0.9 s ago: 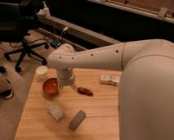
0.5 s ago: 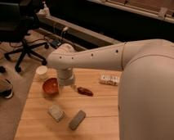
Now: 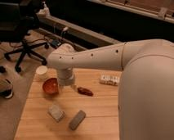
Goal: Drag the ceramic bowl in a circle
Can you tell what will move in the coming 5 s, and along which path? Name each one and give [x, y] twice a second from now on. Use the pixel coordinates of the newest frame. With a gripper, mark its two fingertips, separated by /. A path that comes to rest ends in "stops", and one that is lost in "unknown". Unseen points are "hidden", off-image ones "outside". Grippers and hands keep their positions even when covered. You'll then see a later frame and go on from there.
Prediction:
red ceramic bowl: [52, 86] [52, 86] [52, 86] [52, 86] [52, 86] [52, 86] [51, 87] [51, 87] [53, 85] [59, 81] [68, 80]
robot's right gripper: [61, 92]/[78, 90] [61, 92]/[78, 90] [61, 92]/[78, 91] [61, 89]/[77, 87] [56, 86]/[71, 83] [53, 87]/[67, 83] [58, 87]/[64, 86] [61, 86]/[62, 86] [60, 82]/[61, 82] [66, 80]/[67, 79] [77, 79]/[78, 79]

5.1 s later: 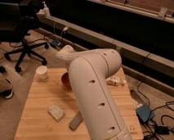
red ceramic bowl: [70, 80] [73, 89] [59, 100] [52, 95] [55, 88] [70, 85] [79, 87] [65, 99] [51, 101] [51, 90] [56, 83]
light grey sponge: [56, 113] [56, 113] [52, 116] [51, 117] [50, 118] [50, 118] [50, 118] [49, 119] [47, 121] stops
robot's right gripper: [78, 80]/[79, 79] [81, 87]/[82, 87] [69, 97]/[70, 96] [54, 92]/[55, 91] [62, 82]/[63, 81] [78, 77]/[79, 76] [88, 85]/[89, 85] [72, 97]/[73, 96] [53, 97]/[54, 96] [55, 85]/[55, 84] [66, 79]/[67, 79]

